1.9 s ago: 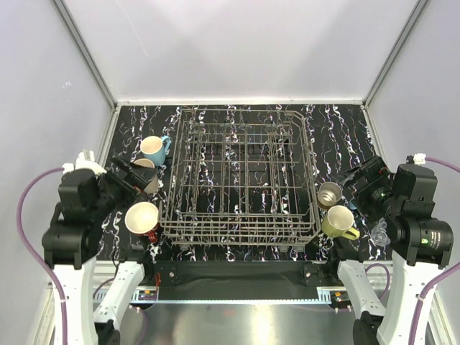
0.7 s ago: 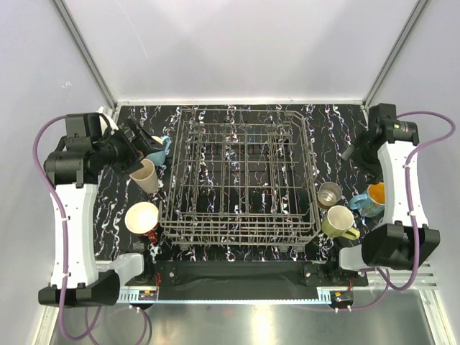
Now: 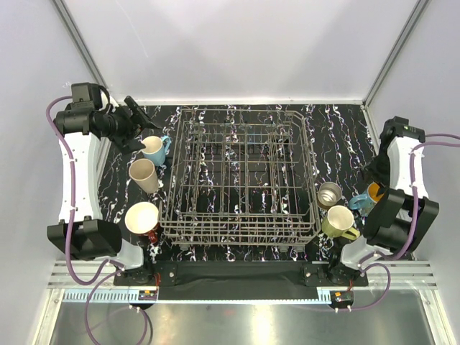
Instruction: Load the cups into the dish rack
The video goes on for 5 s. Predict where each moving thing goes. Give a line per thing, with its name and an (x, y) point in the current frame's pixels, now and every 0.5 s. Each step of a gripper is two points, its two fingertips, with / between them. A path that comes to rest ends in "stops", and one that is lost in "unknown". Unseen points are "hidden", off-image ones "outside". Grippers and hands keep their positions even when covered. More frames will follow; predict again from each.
blue butterfly mug: (369, 201) (369, 201) (379, 165) (343, 113) (294, 79) (287, 81) (285, 87) (261, 98) (222, 118) (209, 124) (201, 124)
robot's left gripper: (145, 145)/(160, 128) (147, 144)/(160, 128) (153, 138)/(165, 124) (193, 123)/(207, 110) (241, 125)/(247, 114) (260, 102)/(265, 92) (277, 105)/(280, 100) (268, 115)/(271, 113) (212, 128)/(217, 126) (199, 128)/(204, 128) (193, 129)/(198, 128)
robot's right gripper: (366, 184)/(379, 197) (368, 188)/(373, 192) (378, 169)/(379, 171) (346, 84)/(347, 86) (298, 66)/(299, 67) (295, 75)/(295, 76) (294, 79)/(294, 79) (294, 87)/(294, 101) (309, 134)/(328, 154) (312, 143)/(337, 159) (312, 142)/(338, 157)

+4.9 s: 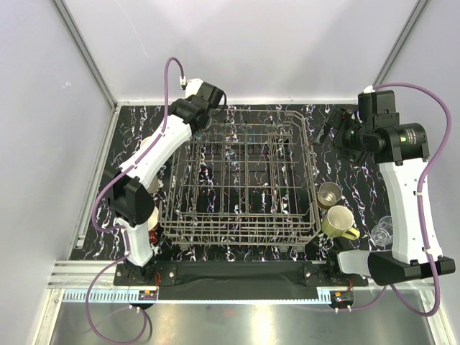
blue butterfly mug: (201, 124) (203, 128) (204, 131) (206, 133) hidden hidden hidden hidden hidden (203, 133) (203, 133)
robot's left gripper: (193, 128)/(198, 127) (196, 135)/(200, 134) (198, 140)/(202, 139) (200, 144)/(204, 143) (198, 153)/(212, 148) (199, 151)/(213, 145) (205, 146)/(209, 144) (204, 145)/(208, 143) (202, 151)/(215, 145) (200, 146)/(221, 137) (198, 163)/(223, 156)
robot's right gripper: (312, 142)/(338, 156) (311, 151)/(336, 165) (307, 166)/(331, 181) (309, 172)/(333, 185) (317, 176)/(344, 188) (317, 183)/(343, 195) (316, 183)/(342, 195) (315, 185)/(341, 197) (315, 186)/(340, 198) (321, 187)/(348, 200) (329, 188)/(357, 201)

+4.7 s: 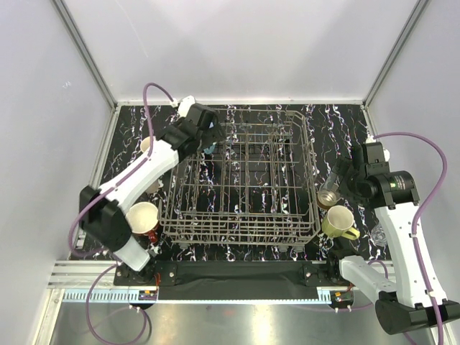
yellow mug: (339, 223) (339, 223) (339, 223) (340, 226) (340, 224) (333, 187) (324, 152) (285, 135) (280, 129) stops
robot's left gripper: (197, 145)/(220, 135) (196, 185)/(222, 183) (193, 188)/(217, 193) (190, 188)/(211, 197) (194, 184)/(215, 195) (203, 183)/(224, 195) (226, 178)/(242, 193) (248, 163)/(263, 180) (268, 149)/(279, 163) (280, 150)/(281, 151) (273, 148)/(275, 150)
robot's right gripper: (328, 187)/(355, 200) (327, 189)/(354, 202) (326, 209)/(342, 221) (323, 213)/(334, 221) (333, 222)/(333, 222) (343, 175)/(343, 175) (325, 145)/(325, 145) (298, 126)/(298, 126) (299, 122)/(299, 122) (300, 124)/(300, 124) (318, 120)/(326, 140)

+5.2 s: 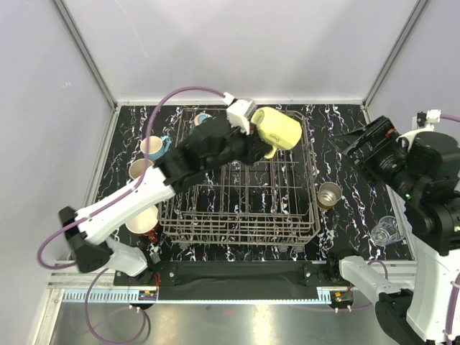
yellow mug: (276, 131) (287, 119) (279, 119) (266, 116) (240, 120) (218, 141) (221, 152) (224, 159) (225, 167) stops
robot's left gripper: (268, 144)/(271, 145) (276, 126)/(279, 128) (269, 128)/(272, 130) (257, 147)/(259, 148) (217, 119)/(220, 120) (207, 152)/(210, 153) (211, 162)/(214, 162) (213, 169)/(216, 170) (213, 177)/(218, 179) (199, 175)/(219, 180) (155, 148)/(178, 146)
robot's right gripper: (331, 136)/(348, 157) (342, 158)/(368, 176) (344, 163)/(371, 181) (340, 168)/(367, 185) (336, 170)/(362, 187) (334, 173)/(360, 190) (331, 177)/(355, 194) (330, 178)/(354, 195) (327, 182)/(351, 198) (323, 186)/(347, 200) (312, 196)/(336, 208)

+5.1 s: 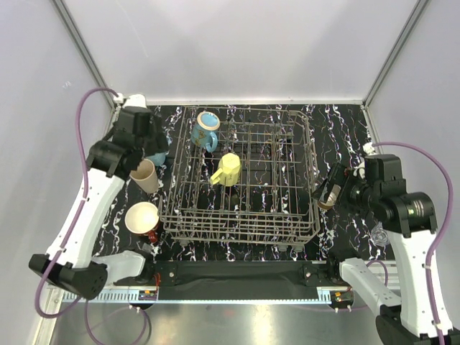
beige tumbler: (144, 176) (144, 176) (144, 176) (144, 176) (142, 179) (131, 161) (198, 119) (248, 135) (261, 142) (264, 149) (270, 176)
robot's left gripper: (138, 146)/(162, 142) (135, 157)/(156, 147) (144, 170)/(163, 159) (144, 172)/(159, 162) (150, 170)/(151, 170) (133, 152)/(133, 151) (192, 121)/(192, 121) (230, 138)/(230, 138) (243, 145)/(243, 145) (247, 146)/(246, 149) (188, 147)/(205, 149)
robot's right gripper: (313, 194)/(338, 205) (330, 185)/(358, 199) (328, 179)/(357, 190) (326, 177)/(355, 188) (327, 172)/(356, 182) (321, 166)/(350, 175) (290, 150)/(306, 158) (287, 144)/(288, 148) (280, 140)/(279, 145) (276, 146)/(276, 150) (270, 173)/(284, 180)

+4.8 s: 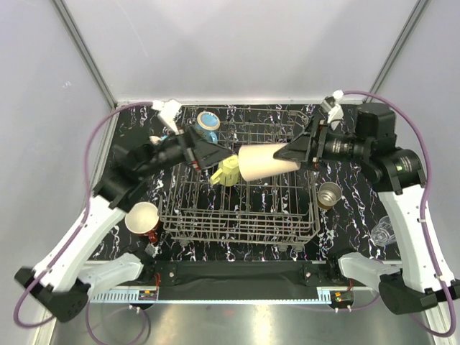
beige tumbler: (269, 161) (272, 208) (279, 215) (280, 223) (280, 226) stops
robot's left gripper: (219, 148)/(231, 151) (169, 148)/(191, 150) (174, 153)/(196, 152) (174, 158)/(196, 155) (174, 158)/(196, 155) (168, 158)/(190, 154) (154, 147)/(180, 140) (137, 146)/(164, 136) (139, 141)/(158, 128) (140, 136)/(154, 123) (149, 151)/(160, 139)
robot's right gripper: (275, 155)/(284, 162) (269, 201)/(289, 202) (274, 208)/(295, 206) (273, 218)/(294, 215) (274, 223)/(294, 220) (269, 224)/(294, 221) (269, 210)/(297, 209) (270, 191)/(299, 189) (278, 189)/(307, 187) (280, 191)/(309, 190) (277, 193)/(306, 194)

